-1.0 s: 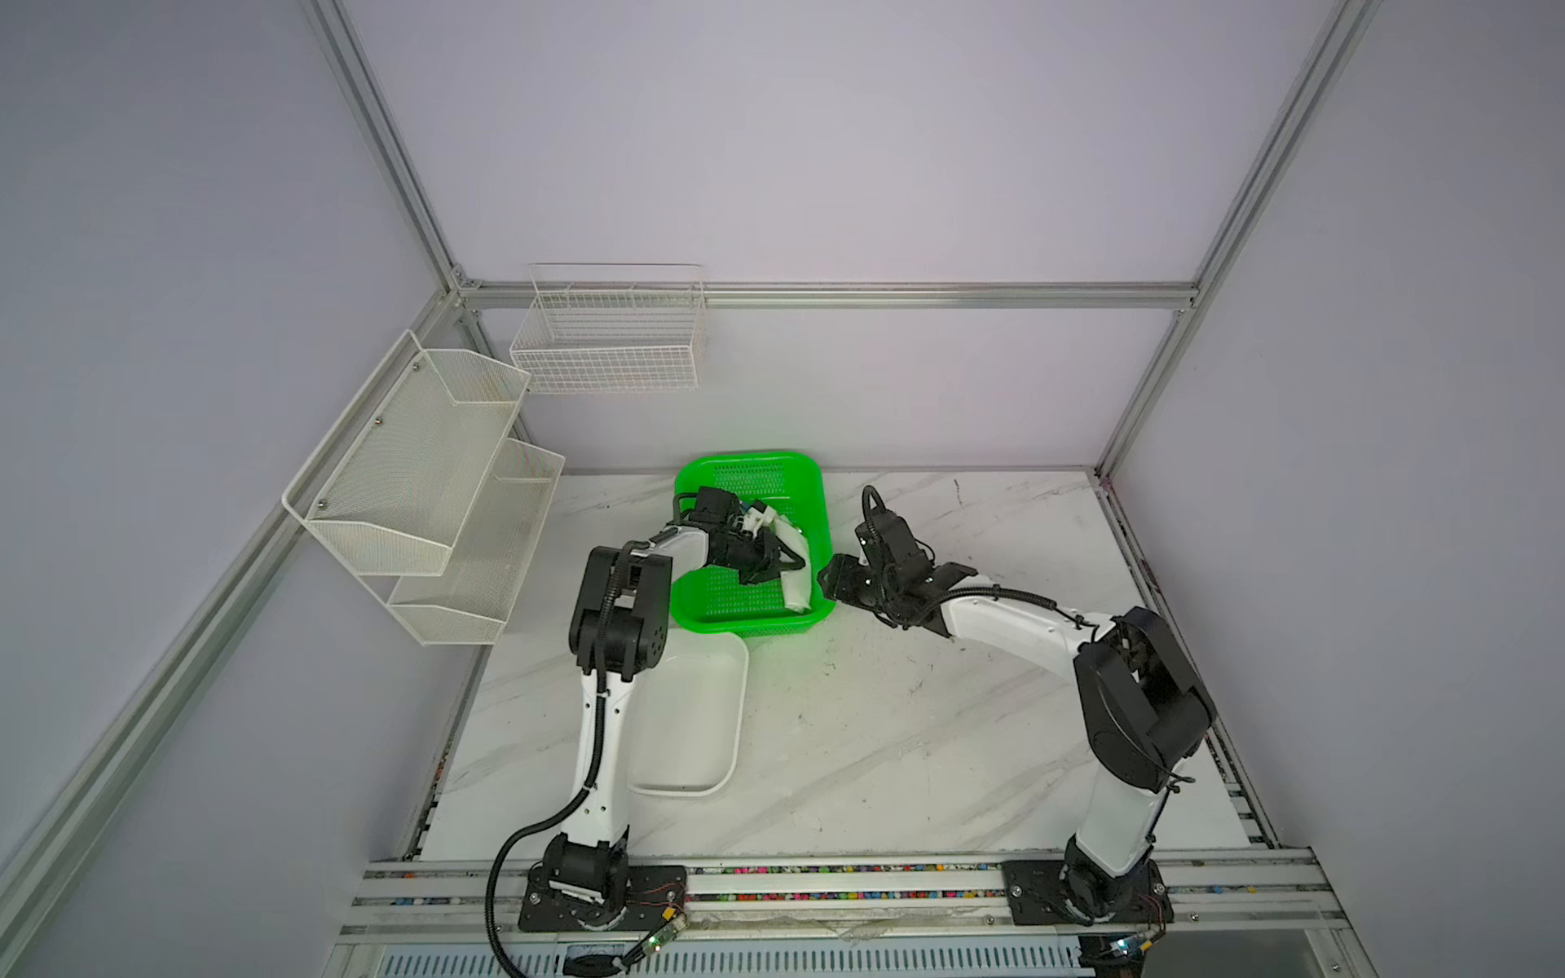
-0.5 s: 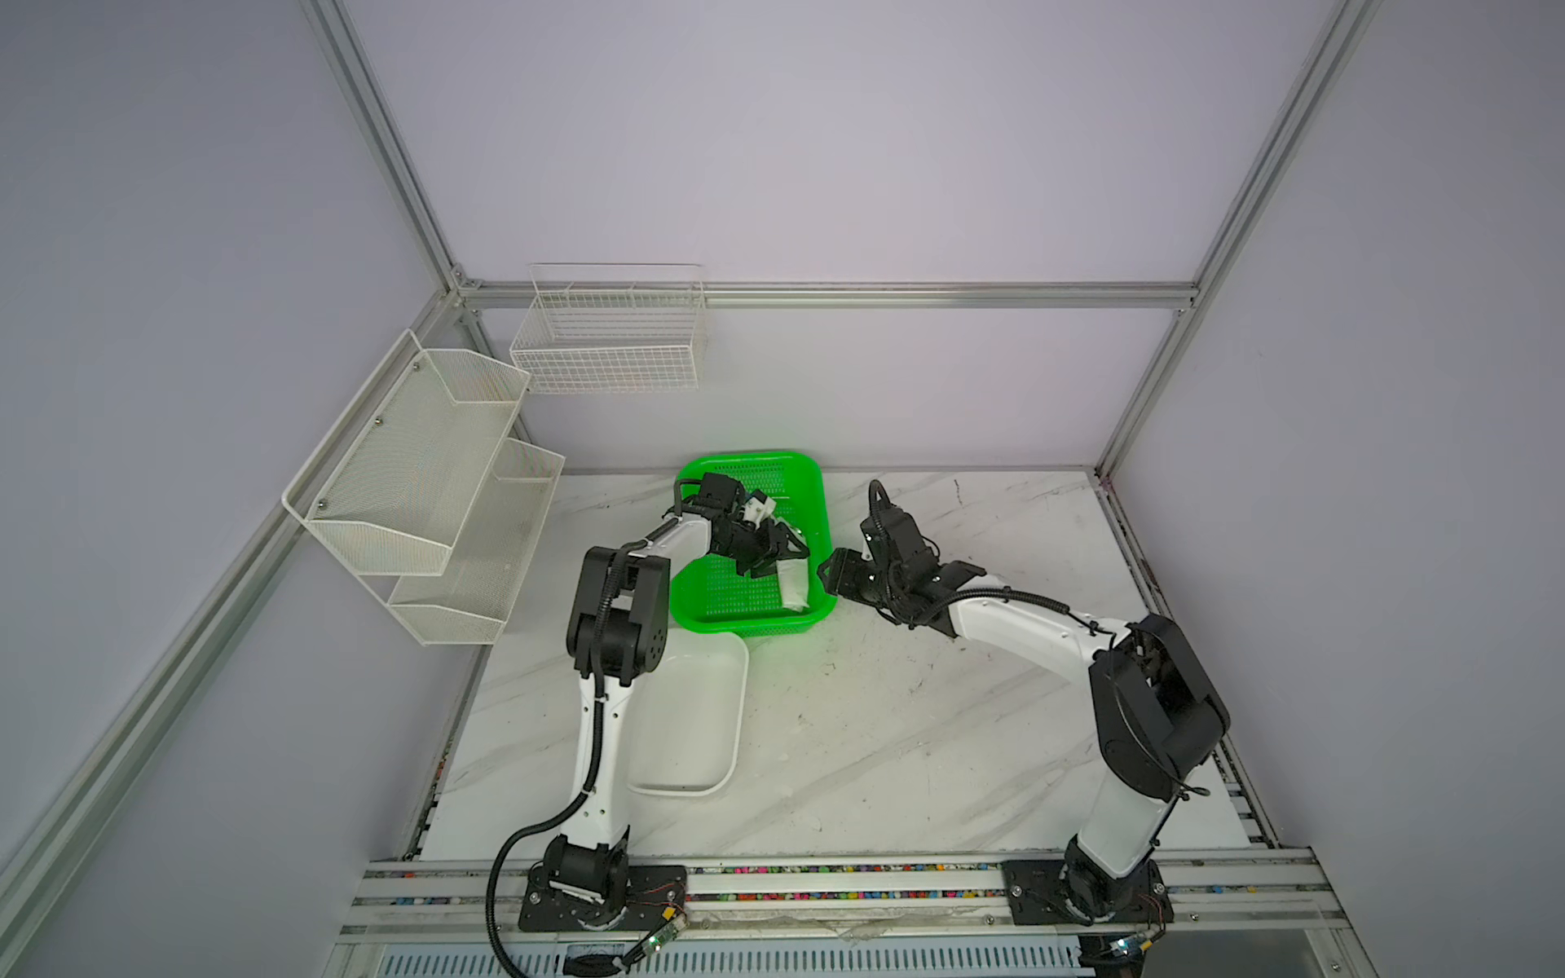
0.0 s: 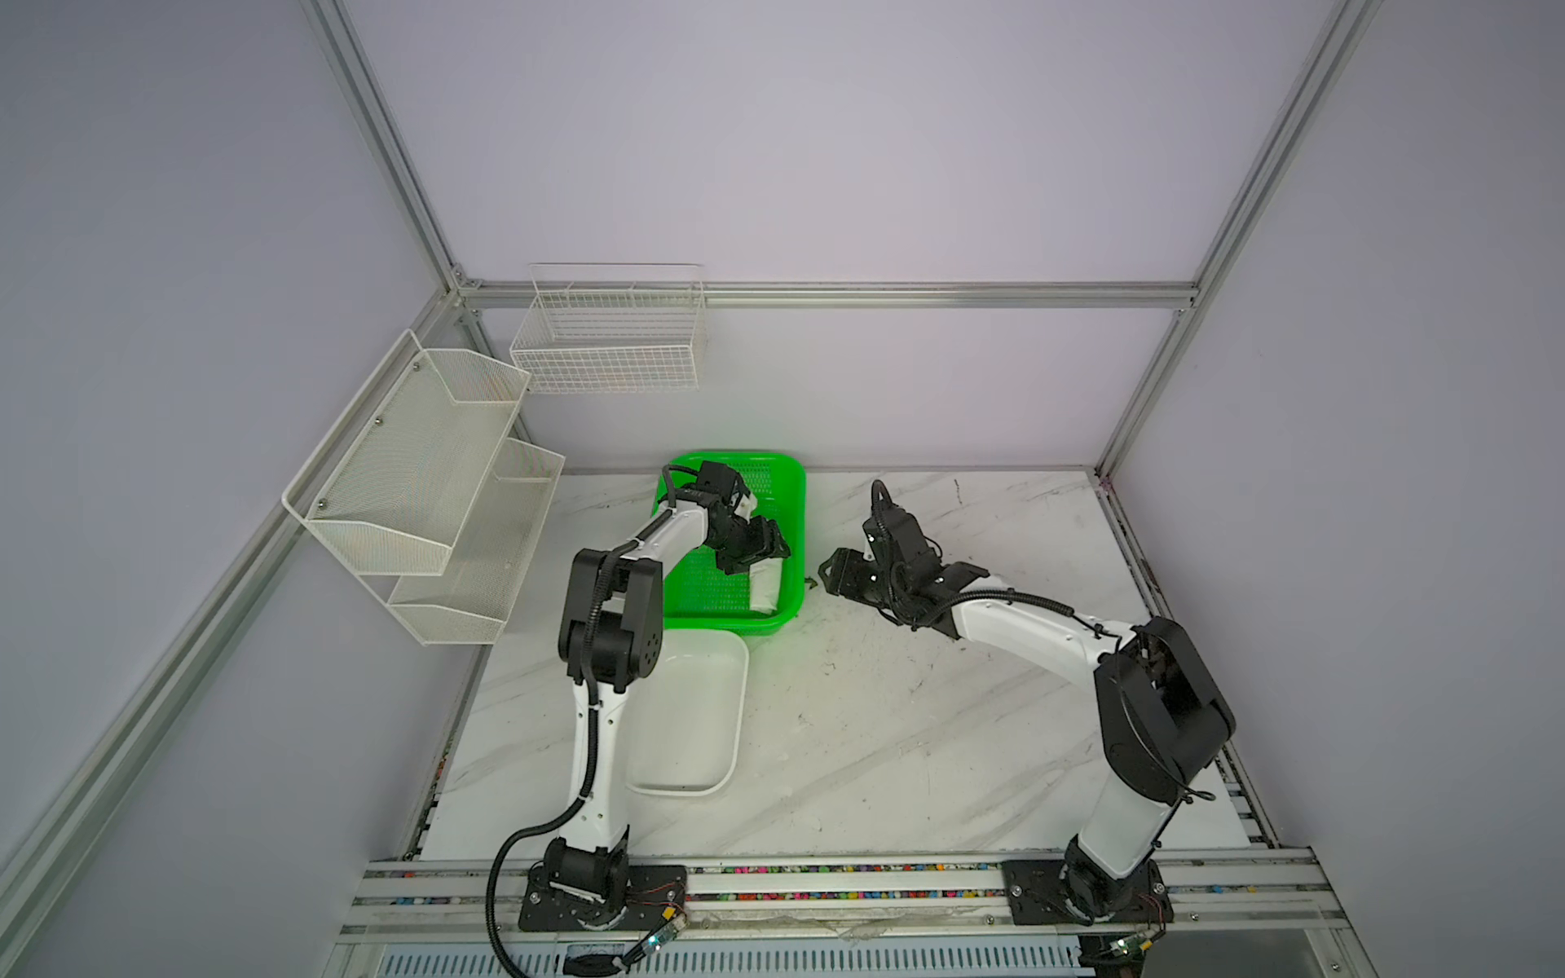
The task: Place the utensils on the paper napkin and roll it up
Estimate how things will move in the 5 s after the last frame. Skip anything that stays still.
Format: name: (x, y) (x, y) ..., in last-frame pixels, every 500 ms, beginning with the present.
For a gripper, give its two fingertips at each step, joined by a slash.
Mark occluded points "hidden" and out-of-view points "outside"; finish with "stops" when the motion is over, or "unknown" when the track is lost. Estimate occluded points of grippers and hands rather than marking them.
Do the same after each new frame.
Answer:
robot's left gripper: (760, 565)/(790, 553) (738, 567)/(773, 556) (737, 564)/(751, 560) (748, 567)/(756, 565) (726, 539)/(754, 532) (626, 586)/(682, 574) (567, 623)/(630, 603) (582, 601)/(643, 589) stops
robot's right gripper: (820, 569)/(847, 577) (818, 569)/(845, 578) (817, 570)/(844, 579) (816, 571)/(843, 579) (867, 560)/(897, 571) (983, 544)/(1046, 562) (995, 567)/(1055, 576) stops

